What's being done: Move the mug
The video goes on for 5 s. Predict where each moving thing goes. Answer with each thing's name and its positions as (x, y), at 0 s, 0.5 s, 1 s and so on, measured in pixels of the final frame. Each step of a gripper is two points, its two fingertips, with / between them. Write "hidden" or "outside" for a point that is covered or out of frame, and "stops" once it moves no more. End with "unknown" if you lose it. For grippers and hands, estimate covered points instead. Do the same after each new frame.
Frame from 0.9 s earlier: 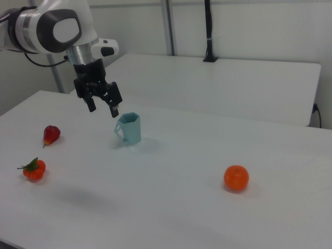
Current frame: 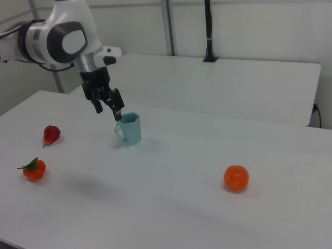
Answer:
light blue hexagonal mug: (129, 129) (129, 129) (129, 129) (129, 129) (131, 127) (134, 124) (127, 136) (118, 152) (117, 159) (116, 166) (115, 171)
gripper: (119, 119)/(102, 113) (118, 130)/(105, 122) (123, 140)/(111, 132) (125, 141)/(114, 133) (123, 139)/(119, 136) (126, 136)/(123, 134) (125, 132)/(122, 130) (106, 164)/(103, 162) (105, 174)/(101, 172) (107, 178)/(102, 176) (108, 163)/(93, 159)

